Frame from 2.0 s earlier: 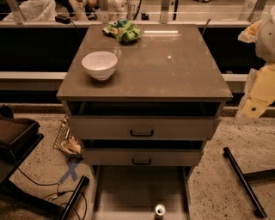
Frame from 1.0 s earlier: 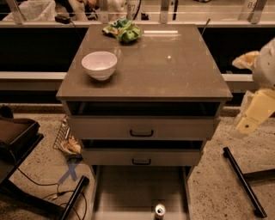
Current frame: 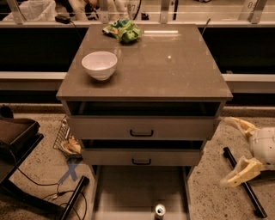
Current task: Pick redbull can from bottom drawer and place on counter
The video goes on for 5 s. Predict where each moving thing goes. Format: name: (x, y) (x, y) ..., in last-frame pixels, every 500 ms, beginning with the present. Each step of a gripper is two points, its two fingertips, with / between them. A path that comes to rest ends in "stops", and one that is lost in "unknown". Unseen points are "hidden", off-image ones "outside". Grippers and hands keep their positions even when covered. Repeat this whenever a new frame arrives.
robot gripper: (223, 119)/(222, 183) (219, 123)/(216, 186) (205, 139)/(200, 197) (193, 162)/(192, 217) (184, 176)/(187, 218) (178, 183)/(182, 218) (176, 182)/(180, 218) (171, 183)/(175, 218) (167, 186)/(171, 218) (162, 191)/(166, 218) (157, 201)/(159, 218)

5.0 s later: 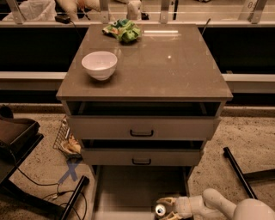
silver and blue Red Bull can: (160, 213) (160, 213) (162, 212) (166, 211) (169, 211) (185, 199) (197, 183) (203, 177) (208, 170) (227, 140) (242, 102)
robot gripper: (157, 201)/(159, 218) (157, 203)/(158, 218) (159, 202)/(160, 218) (163, 201)/(165, 218) (166, 199)/(169, 217) (183, 185)/(186, 206) (195, 168)/(198, 189) (202, 161)/(203, 182) (209, 154)/(208, 174) (231, 123)/(228, 142) (249, 82)/(244, 99)

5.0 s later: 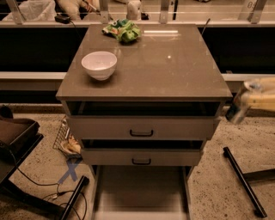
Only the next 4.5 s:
silver and blue Red Bull can: (242, 102) (236, 75) (223, 54) (202, 50) (181, 49) (170, 57) (164, 61) (162, 61) (161, 60) (160, 60)
robot gripper: (249, 82)/(244, 99) (244, 53)/(236, 71) (229, 32)/(221, 50) (208, 28)/(200, 45) (185, 28)/(179, 46) (173, 37)/(168, 53) (166, 42)/(161, 57) (164, 41)/(159, 57) (162, 40)/(157, 56) (162, 37)/(163, 63)

